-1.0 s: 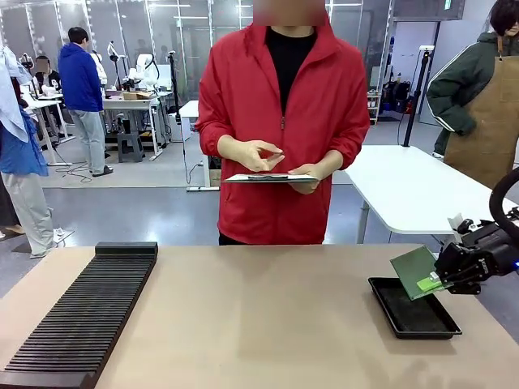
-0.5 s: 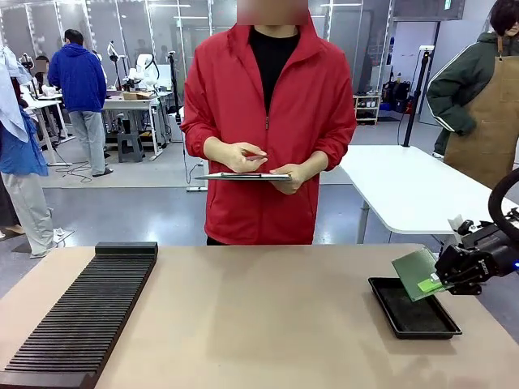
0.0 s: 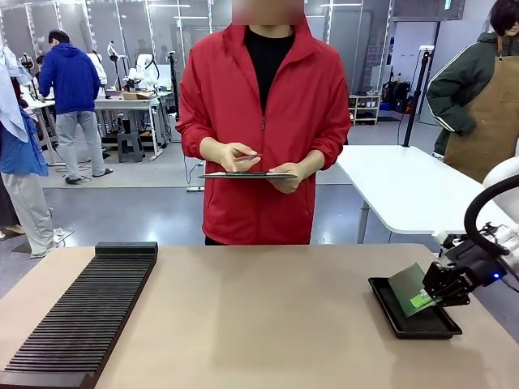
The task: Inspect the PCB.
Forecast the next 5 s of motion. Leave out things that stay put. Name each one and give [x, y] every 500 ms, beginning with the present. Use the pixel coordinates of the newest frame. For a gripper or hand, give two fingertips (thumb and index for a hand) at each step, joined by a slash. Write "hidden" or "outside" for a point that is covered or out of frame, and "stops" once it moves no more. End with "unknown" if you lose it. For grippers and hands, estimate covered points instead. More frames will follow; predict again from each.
green circuit board: [413, 290] [405, 296] [406, 301] [414, 304] [414, 307] stops
clipboard with paper: [249, 175] [258, 171] [270, 170] [278, 170] [270, 173] [261, 176] [251, 180] [252, 182] [259, 182] [261, 182] [263, 171]
red pen: [247, 157] [242, 153] [254, 153] [259, 152] [251, 154] [242, 157] [234, 160] [232, 162] [233, 163] [236, 162] [242, 159]
hand on the left: [256, 153]/[260, 159] [250, 152]/[252, 157] [261, 154]/[264, 160] [267, 153]/[269, 159] [259, 156]/[261, 161] [251, 158]/[254, 165] [242, 161]/[246, 168] [240, 161]/[244, 168] [242, 159]/[245, 166] [245, 158]/[247, 166] [252, 154]/[255, 160]
hand on the right: [269, 170]/[268, 180] [277, 167]/[271, 176] [287, 165]/[281, 174] [296, 165]/[287, 174] [287, 167]/[281, 176] [278, 169]/[273, 179] [269, 172]/[266, 182] [267, 172]/[267, 184] [271, 172]/[273, 186] [273, 173]/[275, 186] [281, 168]/[273, 177]
robot's right gripper: [415, 306]/[414, 305] [405, 311]/[404, 310] [415, 319]/[401, 306] [427, 316]/[405, 299] [438, 308]/[408, 288] [444, 300]/[412, 281] [445, 300]/[413, 281] [445, 300]/[413, 281] [445, 300]/[413, 281] [451, 296]/[420, 275] [509, 286]/[487, 248]

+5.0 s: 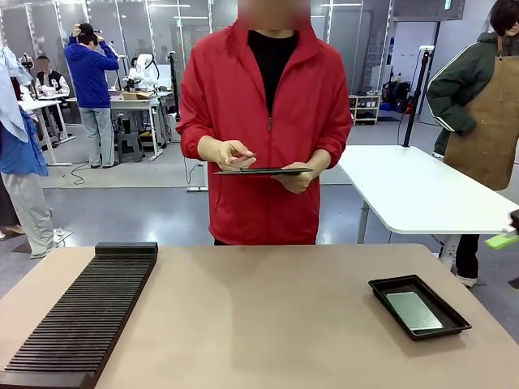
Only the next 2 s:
clipboard with paper: [263, 171] [264, 169] [260, 168] [252, 168] [247, 169]
red pen: [242, 159] [255, 158] [252, 157] [238, 156] [230, 156]
hand on the left: [252, 154]/[255, 160] [266, 153]/[271, 158] [264, 154]/[268, 159] [250, 156]/[255, 162] [242, 156]/[247, 163]
hand on the right: [281, 168]/[273, 177] [289, 167]/[279, 175] [288, 165]/[275, 175] [283, 164]/[265, 175] [279, 164]/[259, 176]
robot's right gripper: [509, 286]/[487, 248] outside outside stops

